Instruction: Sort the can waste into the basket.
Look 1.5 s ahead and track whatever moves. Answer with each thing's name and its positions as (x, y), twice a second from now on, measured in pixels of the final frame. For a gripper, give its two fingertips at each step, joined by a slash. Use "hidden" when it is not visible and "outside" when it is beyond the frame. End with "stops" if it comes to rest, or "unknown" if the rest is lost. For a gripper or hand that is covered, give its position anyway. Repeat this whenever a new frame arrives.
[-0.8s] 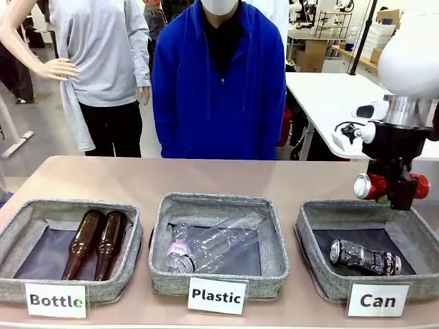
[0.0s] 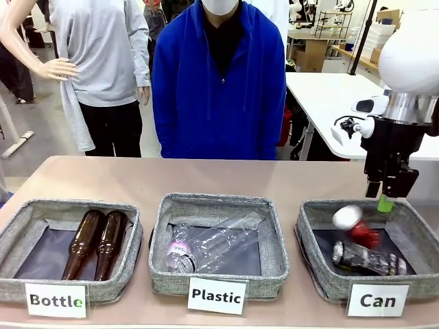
red crushed can: (356, 227) (345, 241) (341, 246) (340, 245)
black crushed can: (369, 260) (375, 264) stops
robot's right gripper: (370, 192)/(386, 210) (366, 192)/(376, 207) (374, 178)/(371, 164) (379, 161)/(380, 124)

